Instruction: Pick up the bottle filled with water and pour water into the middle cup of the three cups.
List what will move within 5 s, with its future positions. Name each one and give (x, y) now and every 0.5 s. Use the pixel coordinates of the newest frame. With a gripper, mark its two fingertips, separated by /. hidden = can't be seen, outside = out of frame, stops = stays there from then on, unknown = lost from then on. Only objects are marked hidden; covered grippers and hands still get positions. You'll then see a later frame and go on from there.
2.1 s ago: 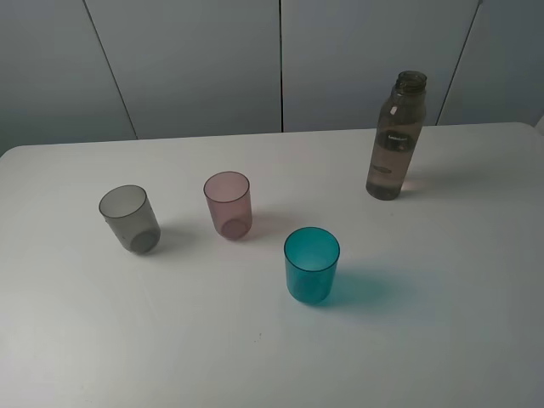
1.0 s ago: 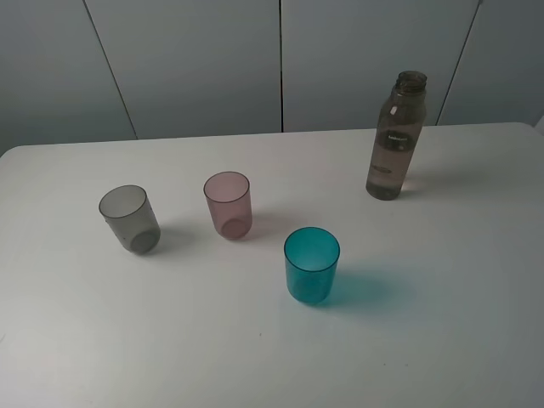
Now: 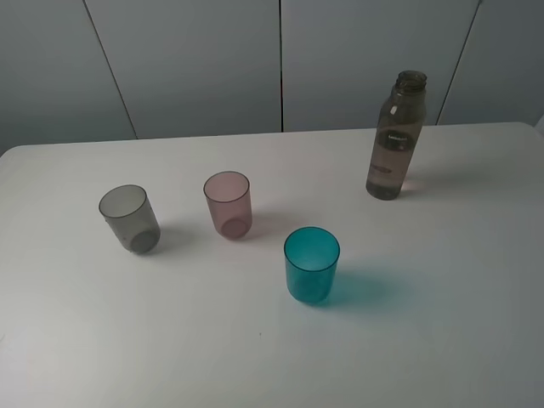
black robot gripper: outside outside (453, 104)/(456, 96) (425, 134)/(434, 127) (402, 152)/(421, 144) (378, 172)/(409, 165) (372, 174)/(410, 169) (366, 170)/(410, 167) (362, 157)/(410, 156) (361, 153)/(409, 152) (365, 152)/(408, 151)

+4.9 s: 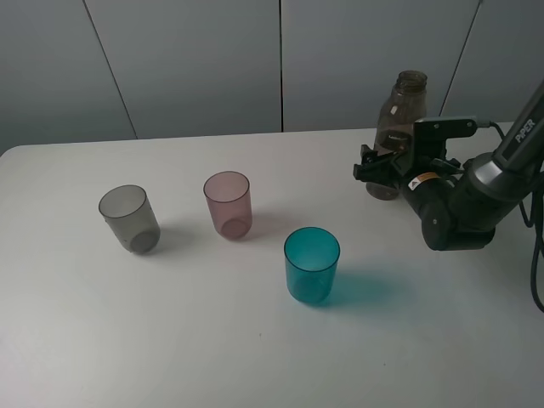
smoky translucent water bottle: (396, 137) (399, 135) (397, 120) (395, 102) (386, 79) (343, 38) (305, 23) (289, 41) (278, 62) (270, 76) (262, 90)
black robot gripper: (364, 152)/(408, 151) (368, 152)/(406, 151) (365, 138)/(404, 137) (361, 121)/(400, 120) (351, 101)/(391, 99) (310, 67)/(349, 60) (273, 53)/(310, 44) (261, 73)/(296, 59) (253, 94)/(289, 74) (247, 106)/(281, 81) (240, 118)/(272, 85)

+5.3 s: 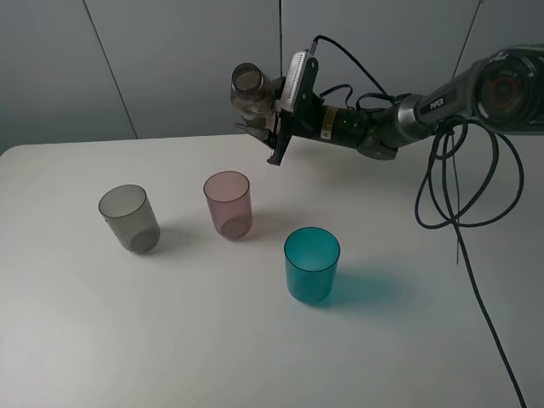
smoky translucent water bottle: (257, 99) (251, 108) (246, 116) (244, 119) (243, 126) (243, 136) (244, 134) (245, 133) (245, 129) (245, 127) (246, 124)
black robot gripper: (235, 126)/(267, 88) (234, 132)/(258, 90) (239, 136)/(243, 94) (241, 138)/(235, 93) (243, 144)/(233, 97) (246, 149)/(233, 105) (247, 147)/(233, 103) (248, 146)/(233, 102) (248, 141)/(234, 97) (248, 140)/(233, 96) (250, 137)/(234, 93)

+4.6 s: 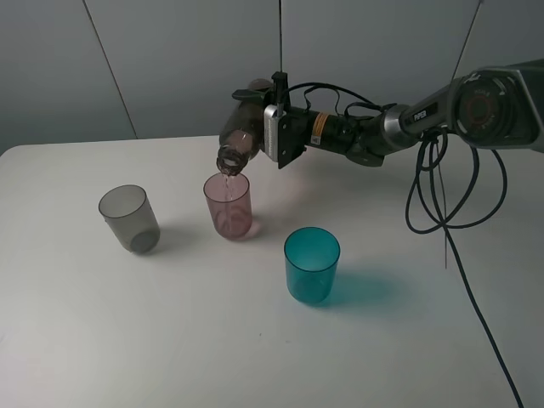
smoky translucent water bottle: (245, 127) (247, 124) (247, 122) (247, 121) (247, 119) (247, 117) (246, 114) (246, 114) (246, 117) (252, 102) (276, 75)
black robot gripper: (248, 139)/(233, 95) (250, 136)/(235, 92) (251, 135)/(235, 91) (251, 134)/(235, 90) (251, 132)/(234, 87) (250, 130)/(234, 85) (250, 127)/(234, 82) (250, 127)/(234, 82) (250, 130)/(236, 84) (235, 120)/(252, 79) (251, 98)/(281, 68)

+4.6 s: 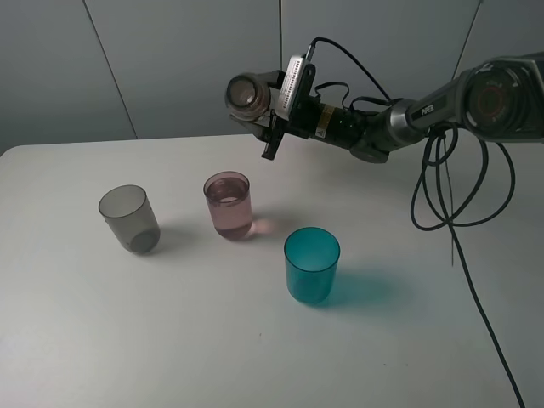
smoky translucent water bottle: (253, 98) (282, 70) (311, 41) (344, 23) (393, 42) (431, 67) (427, 100) (419, 113) (410, 126) (408, 125) (404, 129)
black robot gripper: (231, 117)/(256, 77) (256, 93)/(287, 65) (280, 68)/(319, 53) (309, 52)/(354, 47) (355, 69)/(401, 66) (391, 93)/(438, 92) (391, 125)/(435, 124) (385, 135)/(427, 134) (379, 145)/(419, 144) (376, 142)/(415, 142) (371, 148)/(413, 147)

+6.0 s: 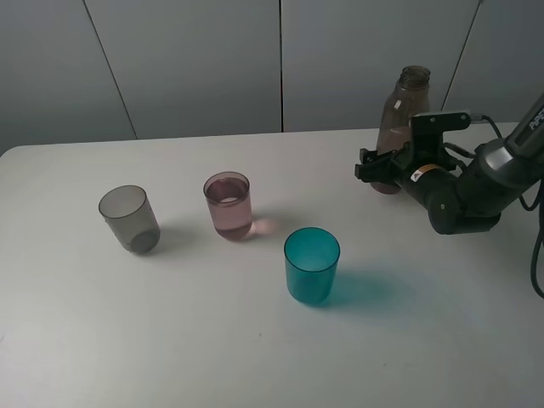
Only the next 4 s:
black robot gripper: (362, 156)/(411, 153) (367, 162)/(415, 157) (373, 170)/(410, 159) (403, 159)/(429, 139) (495, 161)/(500, 152) outside outside outside outside

